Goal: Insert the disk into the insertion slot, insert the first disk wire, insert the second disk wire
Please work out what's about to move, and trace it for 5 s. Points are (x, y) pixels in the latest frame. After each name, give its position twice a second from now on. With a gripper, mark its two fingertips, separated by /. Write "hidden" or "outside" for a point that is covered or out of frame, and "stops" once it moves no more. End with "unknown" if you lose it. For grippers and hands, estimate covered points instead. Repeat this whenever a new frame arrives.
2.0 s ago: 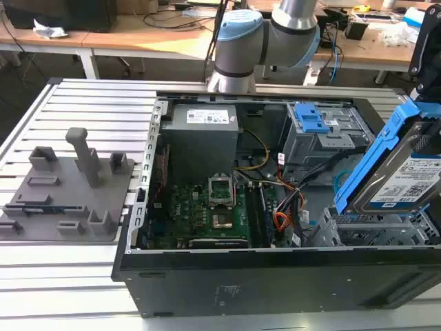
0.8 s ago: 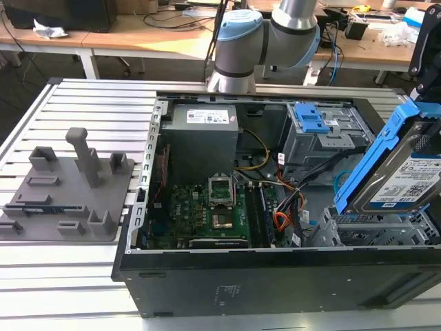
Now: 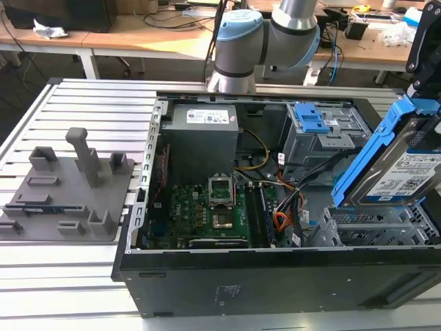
hard disk in blue caddy: (407, 158) (406, 156) (406, 155) (407, 157) (408, 158) (409, 159) (409, 161) (407, 164) (405, 167) (403, 170) (402, 173)
gripper: (403, 123)/(416, 142) (402, 122)/(415, 140) (402, 122)/(415, 141) (407, 122)/(421, 141) (409, 124)/(423, 142) (406, 127)/(419, 146) (406, 130)/(419, 149) (404, 133)/(416, 151) (402, 137)/(414, 155) (401, 140)/(413, 159) (399, 143)/(411, 161)

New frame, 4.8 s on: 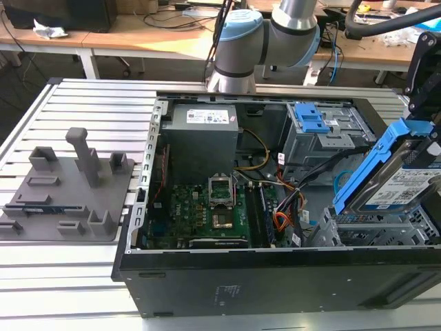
gripper: (399, 142)/(411, 160) (398, 144)/(409, 163) (394, 149)/(405, 167) (390, 154)/(401, 173) (392, 152)/(403, 171) (396, 147)/(408, 165) (394, 147)/(407, 164) (402, 138)/(415, 156) stops

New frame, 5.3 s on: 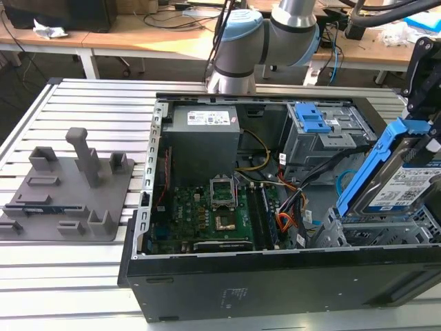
hard disk in blue caddy: (403, 173) (399, 179) (395, 184) (390, 190) (376, 207) (357, 231) (352, 237) stops
gripper: (398, 142)/(411, 159) (395, 146)/(407, 163) (391, 151)/(403, 168) (387, 158)/(398, 175) (380, 167)/(391, 183) (377, 165)/(392, 190) (377, 163)/(394, 192) (377, 163)/(395, 192) (377, 164)/(395, 193) (378, 165)/(396, 194) (386, 166)/(405, 195)

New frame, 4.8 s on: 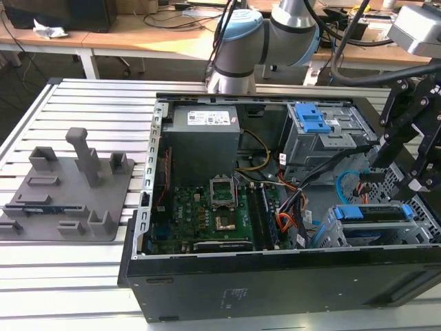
gripper: (378, 165)/(396, 194) (389, 167)/(407, 196) (385, 165)/(402, 191) (381, 162)/(398, 184) (383, 162)/(400, 184) (379, 160)/(395, 180) (372, 154)/(387, 172) (370, 157)/(380, 168) (377, 161)/(385, 169) (378, 163)/(386, 172) (375, 167)/(383, 176)

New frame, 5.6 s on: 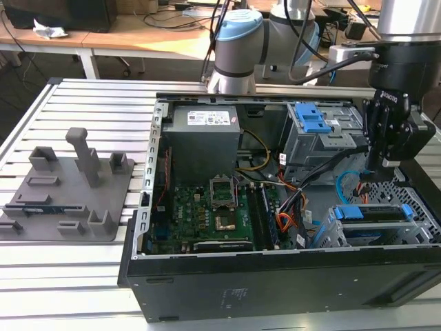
gripper: (373, 169)/(380, 178) (370, 168)/(378, 175) (369, 170)/(377, 177) (370, 170)/(378, 177) (371, 171)/(379, 178) (374, 174)/(376, 176) (379, 174)/(381, 176) (379, 176)/(381, 178) (377, 175)/(379, 177) (380, 172)/(382, 174) (374, 168)/(376, 170)

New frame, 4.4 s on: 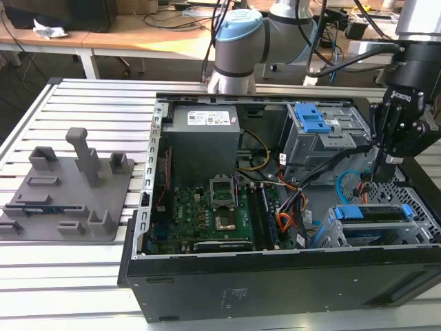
multicoloured power wire with black connector: (367, 185) (366, 183) (366, 183) (367, 184) (370, 189) (373, 193) stops
gripper: (378, 172)/(381, 174) (376, 169)/(378, 171) (374, 165)/(376, 168) (380, 171)/(382, 174) (386, 184)/(389, 187) (389, 190)/(391, 194) stops

